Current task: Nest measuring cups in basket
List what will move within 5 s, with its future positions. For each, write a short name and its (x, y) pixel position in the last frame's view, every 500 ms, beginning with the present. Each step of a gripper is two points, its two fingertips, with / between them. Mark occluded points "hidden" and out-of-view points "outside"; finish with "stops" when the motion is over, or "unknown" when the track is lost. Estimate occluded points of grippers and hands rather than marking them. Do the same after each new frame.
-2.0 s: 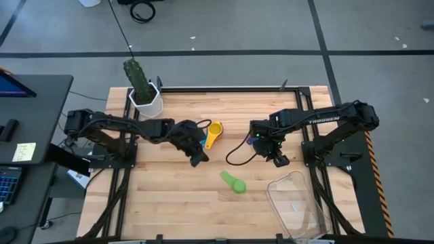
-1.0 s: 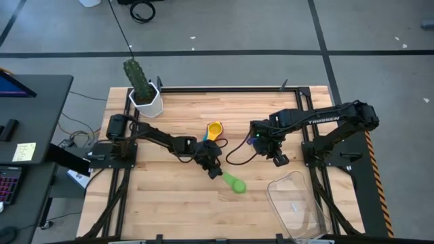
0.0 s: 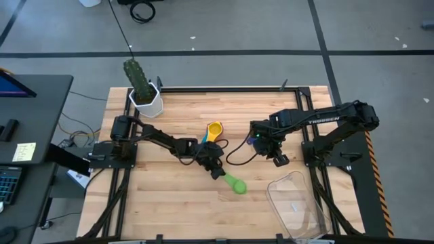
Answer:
green measuring cup: (235, 183) (235, 184) (235, 184) (235, 185) (235, 185) (235, 182) (231, 169) (212, 139) (209, 126) (205, 114) (213, 125)
robot's left gripper: (224, 173)/(225, 175) (223, 173)/(225, 176) (223, 172)/(225, 175) (222, 174)/(223, 176) (222, 175)/(222, 175) (224, 172)/(224, 173) (221, 161)/(221, 161) (196, 125)/(196, 125) (195, 108)/(195, 108) (199, 109)/(199, 109) (205, 118)/(205, 118)
robot's right gripper: (267, 160)/(265, 157) (267, 159)/(265, 155) (267, 159)/(265, 155) (267, 159)/(265, 155) (266, 158)/(264, 154) (270, 158)/(268, 155) (270, 153)/(269, 151) (260, 144)/(260, 144) (239, 127)/(239, 126) (240, 118)/(240, 118) (240, 114)/(240, 114)

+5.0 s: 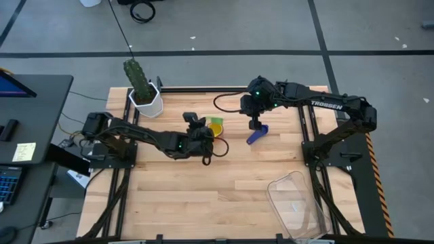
green measuring cup: (213, 125) (213, 129) (222, 130) (222, 130) (222, 130) (222, 130) (222, 130) (223, 132) (224, 134) stops
yellow measuring cup: (214, 133) (214, 134) (227, 135) (227, 135) (227, 136) (227, 136) (227, 136) (227, 136) (227, 136) hidden hidden
robot's left gripper: (205, 118)/(205, 118) (206, 122)/(206, 122) (209, 133)/(209, 136) (209, 132)/(209, 134) (205, 126)/(205, 127) (205, 119)/(205, 119) (210, 125)/(210, 125) (213, 137)/(213, 137) (216, 144)/(216, 144) (219, 146)/(219, 146) (212, 135)/(212, 135)
robot's right gripper: (240, 114)/(240, 114) (241, 112)/(241, 112) (241, 112)/(241, 112) (240, 113)/(240, 113) (241, 124)/(241, 124) (237, 132)/(237, 132) (239, 139)/(239, 139) (240, 141)/(240, 141) (231, 149)/(231, 149) (229, 149)/(229, 149) (246, 144)/(246, 143)

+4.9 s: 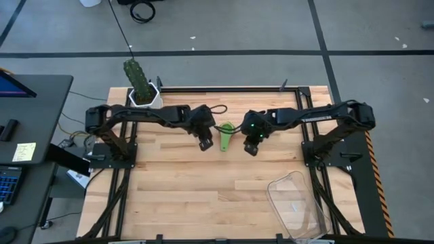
dark blue measuring cup: hidden hidden hidden (255, 130) (256, 127) (245, 129) (234, 131) (230, 133) (225, 135) (221, 132) (220, 130)
robot's left gripper: (212, 137)/(212, 137) (211, 131)/(211, 131) (210, 131)/(211, 131) (210, 131)/(211, 131) (210, 130)/(210, 131) (203, 115)/(203, 116) (199, 110)/(199, 111) stops
robot's right gripper: (244, 145)/(244, 144) (259, 139)/(259, 133) (262, 136)/(261, 131) (261, 133)/(261, 132) (264, 128)/(264, 128) (251, 126)/(251, 125) (232, 128)/(232, 128) (229, 133)/(229, 133) stops

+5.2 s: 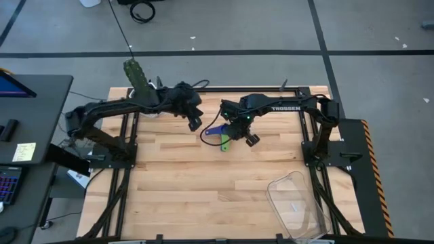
robot's left gripper: (202, 113)/(202, 113) (207, 118)/(208, 118) (209, 126)/(209, 126) (210, 134)/(210, 134) (211, 138)/(211, 138) (209, 122)/(210, 122) (211, 125)/(211, 125) (214, 134)/(214, 135) (216, 141)/(216, 141) (208, 133)/(208, 133) (198, 139)/(198, 139)
robot's right gripper: (235, 138)/(235, 137) (232, 149)/(232, 149) (234, 149)/(234, 148) (231, 148)/(230, 148) (231, 147)/(231, 147) (234, 148)/(234, 148) (230, 146)/(230, 146) (226, 144)/(226, 143) (225, 143)/(224, 143) (233, 143)/(233, 143) (241, 141)/(241, 141)

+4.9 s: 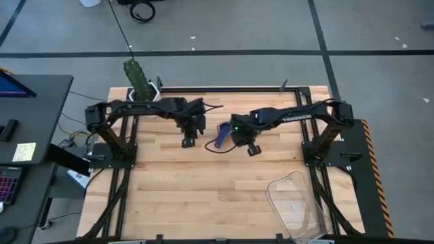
robot's left gripper: (197, 138)/(197, 138) (200, 140)/(200, 140) (210, 135)/(210, 135) (225, 126)/(225, 127) (228, 123)/(228, 123) (224, 126)/(225, 127) (207, 134)/(208, 136) (207, 133)/(208, 137) (214, 129)/(215, 134) (198, 133)/(200, 137) (189, 133)/(190, 138)
robot's right gripper: (241, 143)/(241, 142) (243, 140)/(242, 139) (243, 140)/(243, 139) (245, 142)/(242, 137) (247, 142)/(245, 137) (247, 138)/(245, 133) (247, 138)/(245, 133) (247, 138)/(245, 133) (245, 137)/(243, 132) (245, 137)/(243, 132) (240, 136)/(239, 131)

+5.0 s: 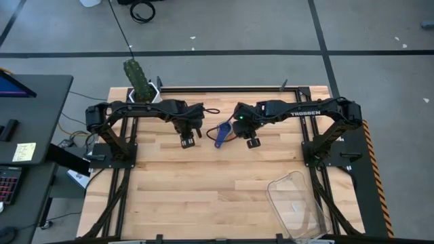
robot's left gripper: (189, 133)/(190, 138) (196, 130)/(198, 135) (215, 121)/(216, 125) (225, 114)/(226, 118) stops
robot's right gripper: (240, 136)/(239, 131) (234, 138)/(231, 134) (232, 138)/(229, 134) (230, 138)/(227, 133) (230, 138)/(228, 133) (229, 139)/(227, 134) (229, 136)/(228, 131) (229, 137)/(228, 132) (229, 137)/(228, 132) (230, 142)/(228, 135) (231, 143)/(227, 132)

